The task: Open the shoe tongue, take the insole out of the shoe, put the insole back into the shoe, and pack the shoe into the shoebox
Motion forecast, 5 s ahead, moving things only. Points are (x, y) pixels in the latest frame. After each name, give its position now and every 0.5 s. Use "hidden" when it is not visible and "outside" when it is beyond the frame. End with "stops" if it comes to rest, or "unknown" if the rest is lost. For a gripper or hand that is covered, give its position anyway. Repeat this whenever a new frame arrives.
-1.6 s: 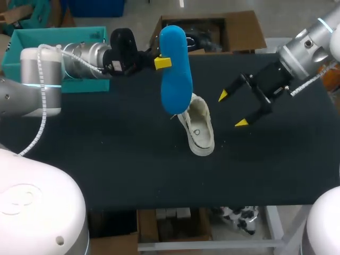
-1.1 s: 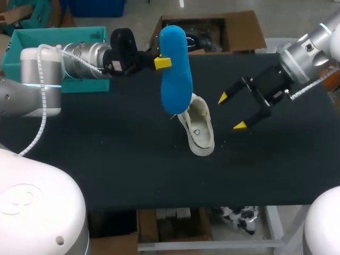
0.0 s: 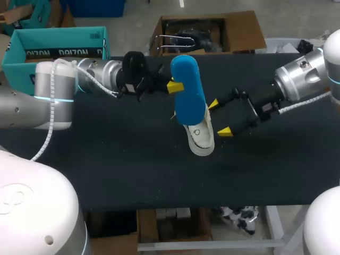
blue-backed insole: (189, 91) (196, 101) (201, 110) (199, 111) (200, 114) (201, 118) (202, 122) (203, 127) (203, 132) stops
robot's left gripper: (179, 82) (193, 99) (192, 104) (191, 108) (173, 105) (167, 97) (170, 99) (176, 90) (177, 96) stops
robot's right gripper: (218, 122) (213, 128) (215, 129) (213, 128) (213, 130) (215, 131) (213, 132) (212, 140) (212, 143) stops

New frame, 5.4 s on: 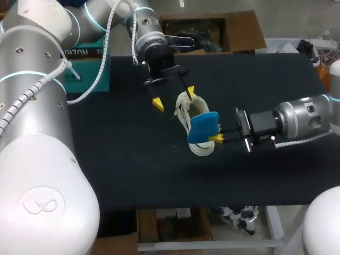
robot's left gripper: (177, 99) (173, 106) (176, 121) (184, 124) (186, 122) (191, 122) (191, 122) (191, 123) (193, 121) stops
robot's right gripper: (213, 137) (215, 132) (216, 134) (212, 133) (211, 131) (211, 128) (211, 127) (214, 128) (215, 131) (211, 130) (209, 130)

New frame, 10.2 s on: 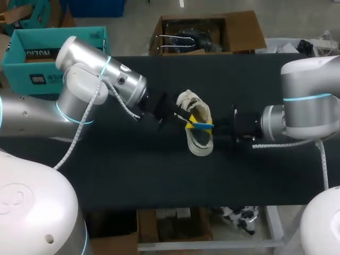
robot's left gripper: (193, 123) (192, 124) (192, 121) (191, 121) (192, 122) (193, 124) (194, 125) (194, 123) (184, 113) (168, 107) (160, 107)
robot's right gripper: (208, 129) (209, 131) (208, 128) (208, 128) (207, 130) (207, 131) (208, 130) (208, 130) (208, 137) (204, 142) (206, 139)

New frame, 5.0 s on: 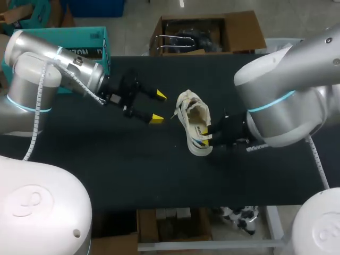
robot's left gripper: (160, 107) (154, 106) (151, 106) (151, 115) (151, 120) (154, 117) (161, 119) (167, 116) (180, 119) (183, 118) (184, 115)
robot's right gripper: (206, 139) (198, 137) (197, 144) (206, 134) (218, 127) (225, 120) (228, 112) (233, 109) (248, 105) (262, 110) (267, 116)

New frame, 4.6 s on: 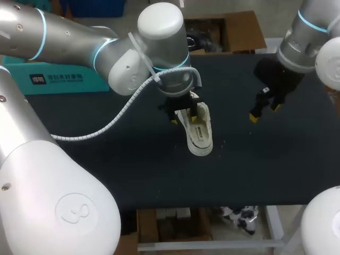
blue-backed insole: (195, 124) (194, 124) (190, 122) (185, 116) (177, 101) (144, 68) (106, 41) (68, 31) (51, 38) (52, 51) (57, 58)
black and white sneaker: (195, 123) (194, 123) (190, 121) (185, 114) (179, 99) (146, 66) (107, 39) (69, 29) (52, 36) (52, 49) (57, 55)
robot's left gripper: (183, 117) (185, 115) (181, 113) (182, 103) (174, 88) (140, 49) (94, 16) (56, 9) (37, 19) (43, 35) (53, 47)
robot's right gripper: (265, 111) (268, 117) (268, 116) (277, 114) (281, 112) stops

